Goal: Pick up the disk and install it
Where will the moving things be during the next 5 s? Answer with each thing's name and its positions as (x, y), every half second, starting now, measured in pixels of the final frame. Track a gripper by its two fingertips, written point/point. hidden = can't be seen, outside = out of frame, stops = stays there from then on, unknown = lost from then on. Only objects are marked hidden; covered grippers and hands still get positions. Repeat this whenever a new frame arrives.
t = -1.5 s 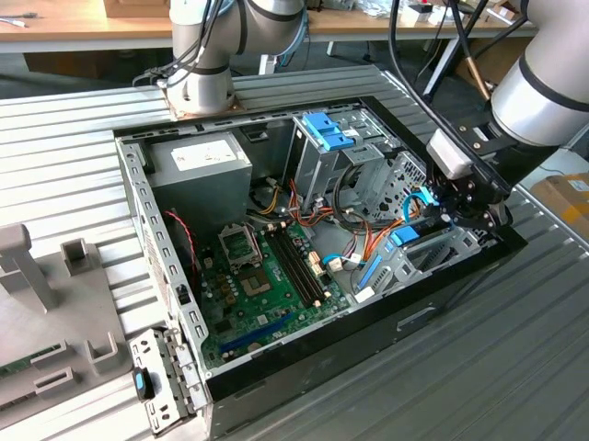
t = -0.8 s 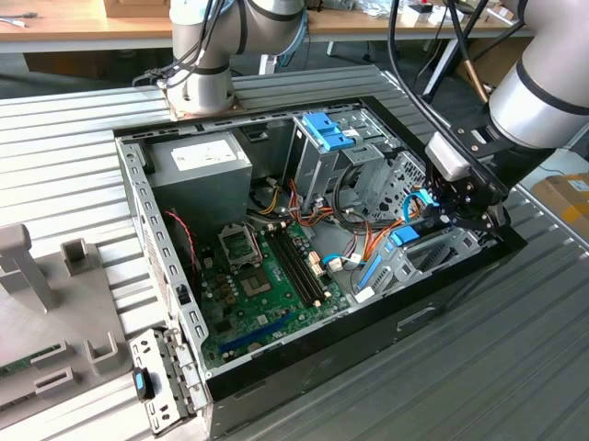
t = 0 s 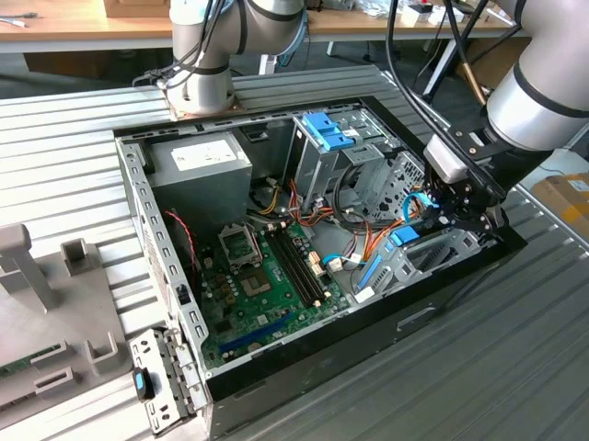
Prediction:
gripper: (432, 218)/(435, 222) (431, 220)/(434, 224) (429, 215)/(437, 228) (438, 202)/(447, 215) (448, 191)/(457, 204) (452, 187)/(462, 200) (445, 187)/(455, 201) (442, 188)/(452, 202) stops

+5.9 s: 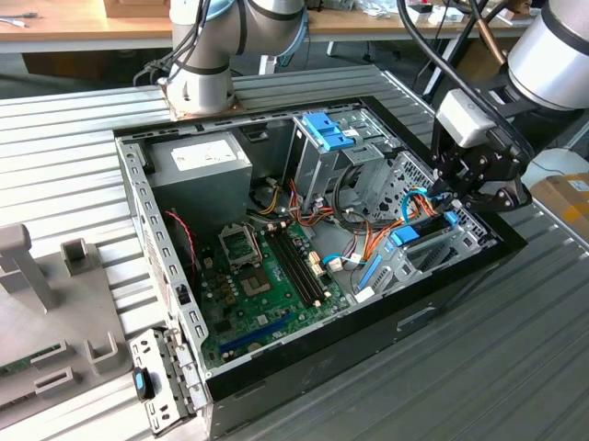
gripper: (438, 194)/(447, 207) (438, 195)/(447, 209) (441, 200)/(444, 204) (441, 200)/(444, 204) (440, 202)/(443, 207) (435, 211)/(438, 216) (436, 213)/(438, 217) stops

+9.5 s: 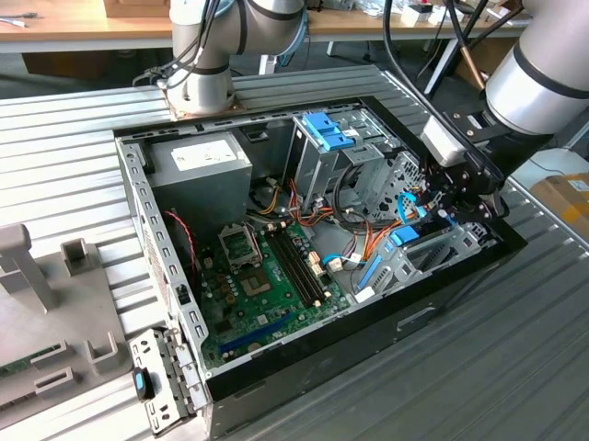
gripper: (426, 204)/(434, 217) (425, 205)/(434, 217) (425, 205)/(433, 218) (424, 206)/(432, 219) (423, 207)/(432, 220) (426, 203)/(435, 215) (431, 196)/(439, 209) (431, 195)/(440, 208) (435, 200)/(436, 202) (436, 203)/(437, 203) (442, 196)/(442, 196)

